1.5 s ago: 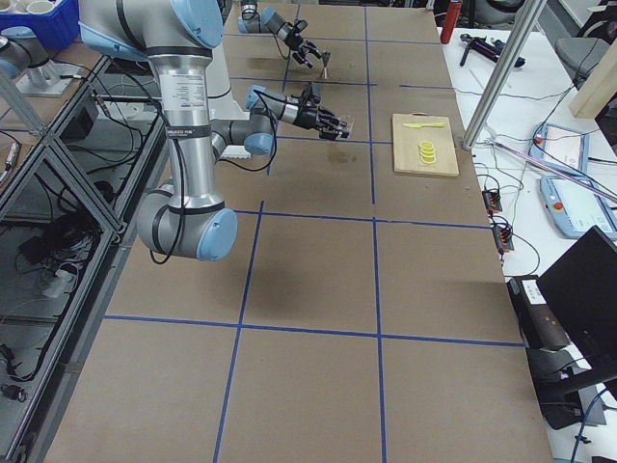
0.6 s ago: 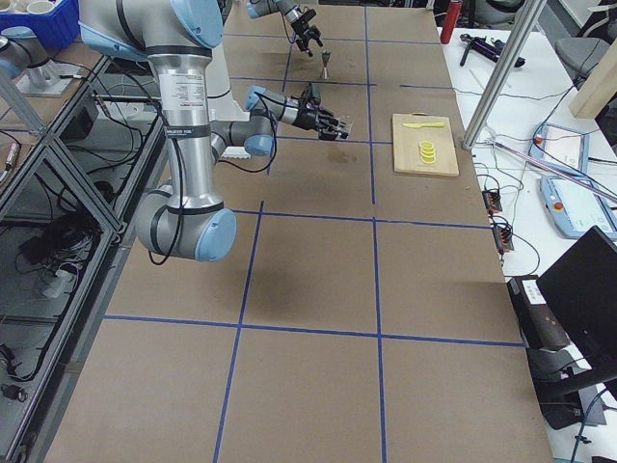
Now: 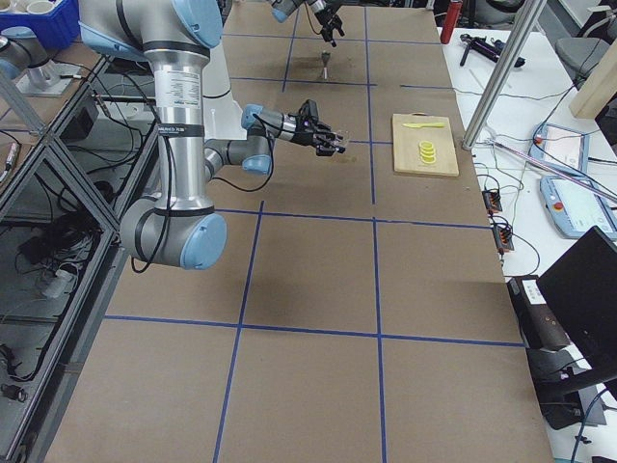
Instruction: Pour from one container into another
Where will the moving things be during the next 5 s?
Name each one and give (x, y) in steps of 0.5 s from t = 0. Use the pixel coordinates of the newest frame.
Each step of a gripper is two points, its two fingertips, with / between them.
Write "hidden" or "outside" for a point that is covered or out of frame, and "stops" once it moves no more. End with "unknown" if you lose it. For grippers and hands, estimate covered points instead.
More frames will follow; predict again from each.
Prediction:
small clear glass cup: (341, 139) (340, 168) (339, 198) (333, 208) (328, 209) (324, 210) (321, 212) (320, 217) stops
robot's left gripper: (338, 34)/(331, 45) (351, 23)/(346, 32) (347, 16)/(345, 22) (346, 12)/(343, 17) stops
robot's right gripper: (342, 141)/(344, 151) (341, 168)/(343, 178) (340, 201)/(342, 212) (334, 210)/(336, 221) (325, 207)/(327, 217) (323, 207)/(325, 218) (323, 210)/(325, 221) (322, 216)/(324, 227) (321, 213)/(324, 228) (318, 205)/(321, 225) (316, 202)/(320, 222)

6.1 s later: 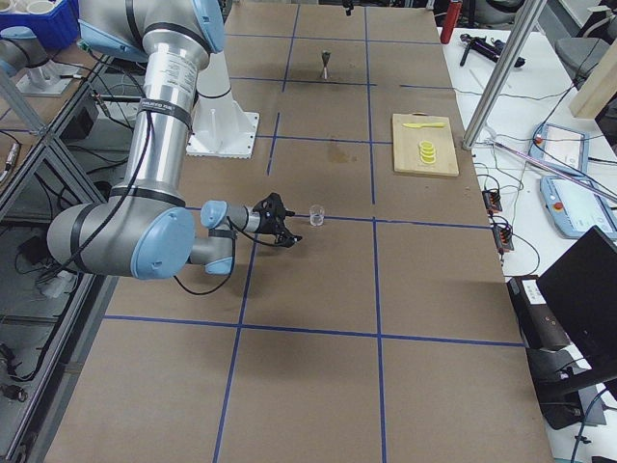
robot's left gripper: (346, 7)/(344, 13) (346, 8)/(344, 14) (346, 8)/(343, 14) (346, 8)/(343, 14) (342, 10)/(337, 15) outside/(336, 0) outside outside outside outside outside
robot's right gripper: (294, 216)/(301, 239) (300, 246)/(306, 271) (347, 264)/(355, 293) (391, 264)/(399, 297) (390, 261)/(402, 294) (360, 261)/(370, 293) (351, 264)/(360, 297) (341, 252)/(350, 284) (338, 252)/(346, 284) (329, 263)/(335, 295) (326, 266)/(332, 298)

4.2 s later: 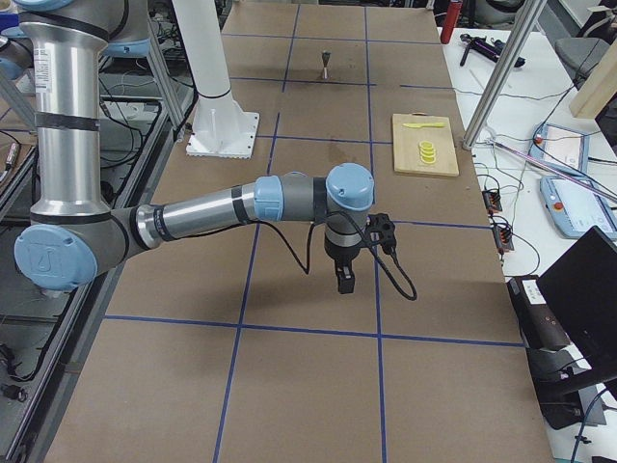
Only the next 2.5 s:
robot's right gripper: (335, 257)/(343, 289) (327, 265)/(333, 297) (324, 267)/(330, 300) (321, 270)/(326, 303) (321, 273)/(327, 305) (321, 275)/(328, 308)

